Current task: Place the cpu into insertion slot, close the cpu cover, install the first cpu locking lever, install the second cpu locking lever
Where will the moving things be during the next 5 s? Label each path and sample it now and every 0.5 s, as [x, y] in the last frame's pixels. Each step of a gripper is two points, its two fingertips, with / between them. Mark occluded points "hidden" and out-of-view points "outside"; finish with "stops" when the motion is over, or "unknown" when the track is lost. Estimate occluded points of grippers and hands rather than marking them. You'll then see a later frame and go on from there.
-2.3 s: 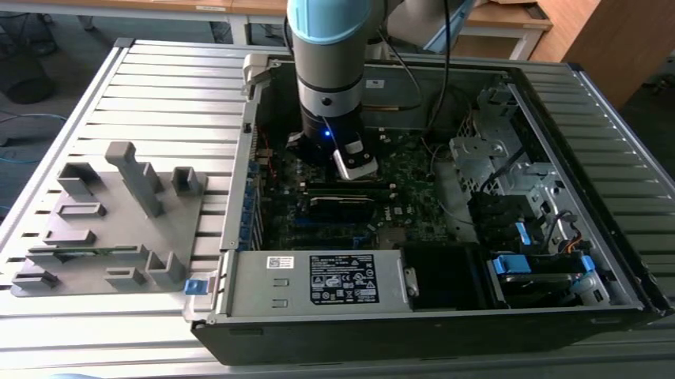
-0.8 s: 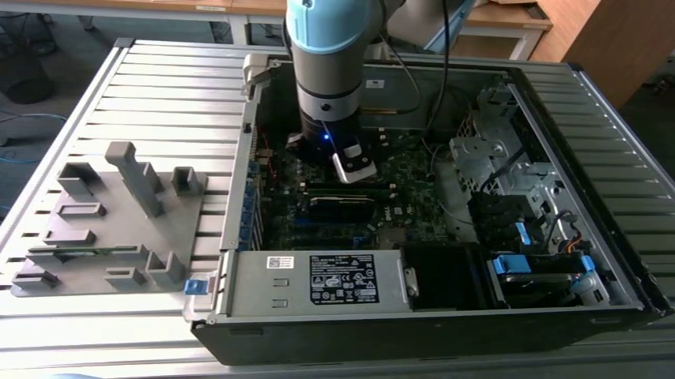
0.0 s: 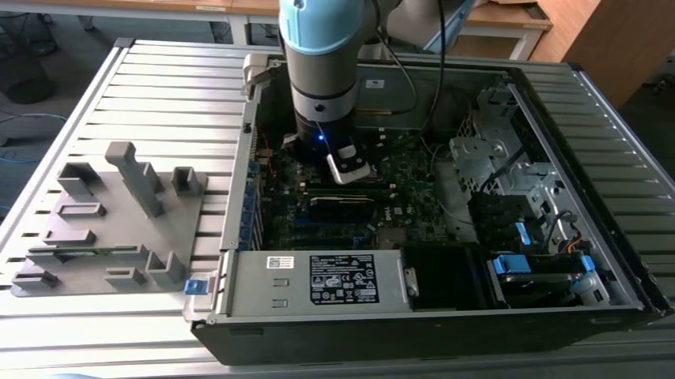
gripper: [333, 177]/[333, 177] [333, 177]/[332, 177] [333, 178]/[333, 178] [333, 177]/[333, 177] [333, 174]/[333, 174] [333, 172]/[333, 172] [334, 172]/[334, 172] [341, 171]/[341, 171] [350, 171]/[350, 171] [357, 170]/[356, 170] [358, 163]/[358, 163]

